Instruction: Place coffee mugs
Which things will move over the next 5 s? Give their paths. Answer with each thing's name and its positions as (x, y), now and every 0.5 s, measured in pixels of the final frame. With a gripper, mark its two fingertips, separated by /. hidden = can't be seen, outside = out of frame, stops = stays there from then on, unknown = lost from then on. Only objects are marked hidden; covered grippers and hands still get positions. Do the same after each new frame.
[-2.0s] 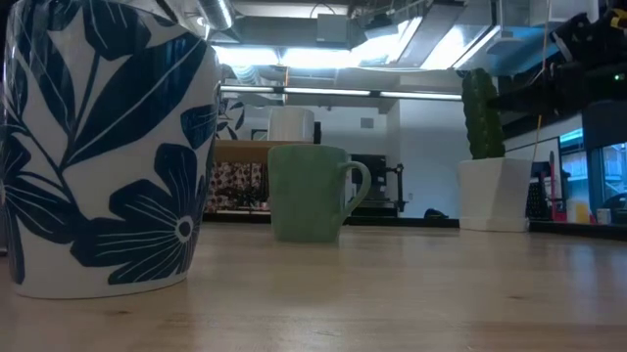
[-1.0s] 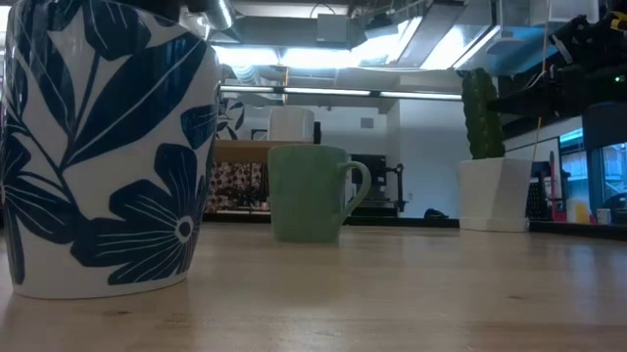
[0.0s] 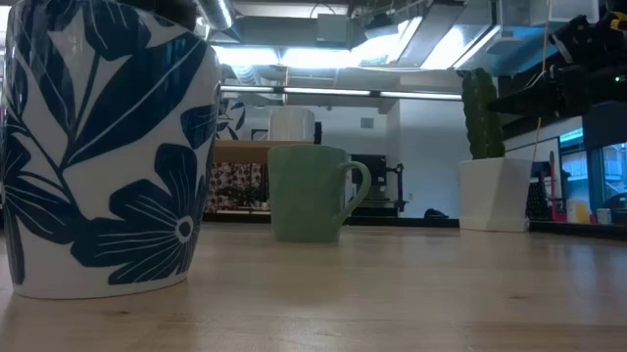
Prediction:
left gripper: (122, 73)/(171, 64) (118, 78)/(167, 68) (118, 78)/(167, 68) (115, 76)/(163, 66) (103, 68)/(147, 54) outside (192, 22)/(259, 6) (163, 17)/(210, 5) (136, 38)/(187, 28) (127, 66)/(181, 62) (130, 71)/(173, 72)

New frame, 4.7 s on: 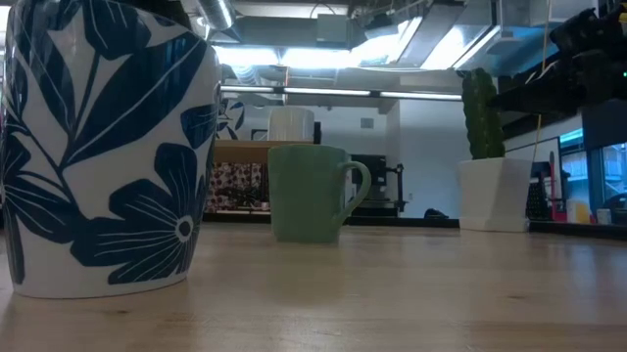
white mug with blue flowers: (111, 145) (102, 140) (94, 135) (125, 120) (184, 97) (229, 82) (215, 96) (204, 107) stops
left gripper: (127, 73)/(176, 73) (131, 69)/(170, 71) (136, 65)/(164, 69) (157, 62)/(172, 65) (189, 59)/(189, 59) (212, 60)/(201, 58) (200, 78)/(189, 75) (189, 92)/(179, 89) (185, 94)/(175, 91) (187, 93)/(175, 89) (196, 83)/(177, 71)

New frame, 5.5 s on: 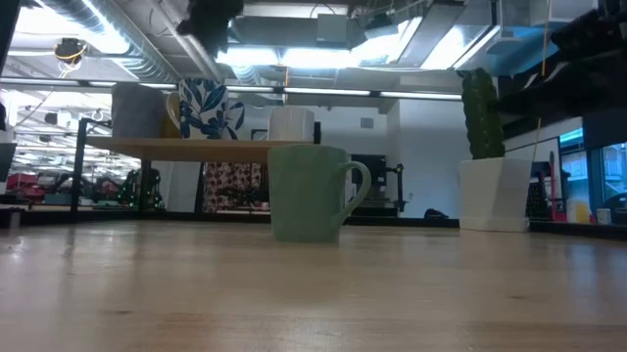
light green mug: (312, 193) (312, 193) (312, 193) (312, 193) (318, 166) (324, 134) (295, 84) (275, 98) (273, 106) (276, 110) (278, 112)
left gripper: (215, 59)/(178, 31) outside (297, 68)/(276, 59) (302, 143)/(279, 131) (303, 143)/(282, 135) (302, 120)/(284, 117) (276, 73)/(262, 70) (257, 88)/(246, 85) (256, 96)/(244, 92) (260, 99)/(246, 93) (263, 101)/(248, 94)
right gripper: (488, 108)/(487, 103) (484, 138)/(470, 130) (480, 160)/(466, 151) (480, 163)/(465, 154) stops

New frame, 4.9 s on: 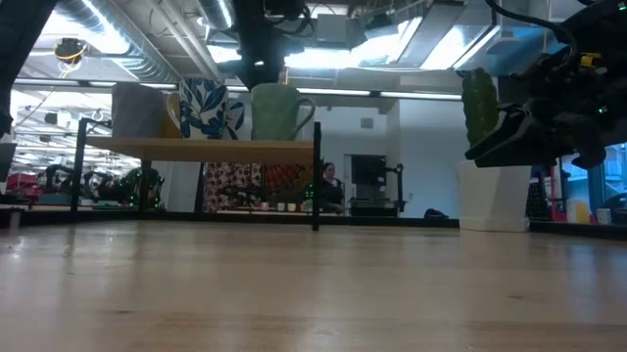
left gripper: (263, 101)/(248, 94) outside outside outside (73, 45)/(131, 13) (85, 84)/(139, 48) (104, 120)/(156, 86) (114, 142)/(167, 106) stops
right gripper: (477, 164)/(464, 154) outside outside outside (517, 33)/(504, 25) (506, 61)/(491, 51) (504, 69)/(488, 60) (501, 81)/(487, 72) (500, 96)/(486, 88) stops

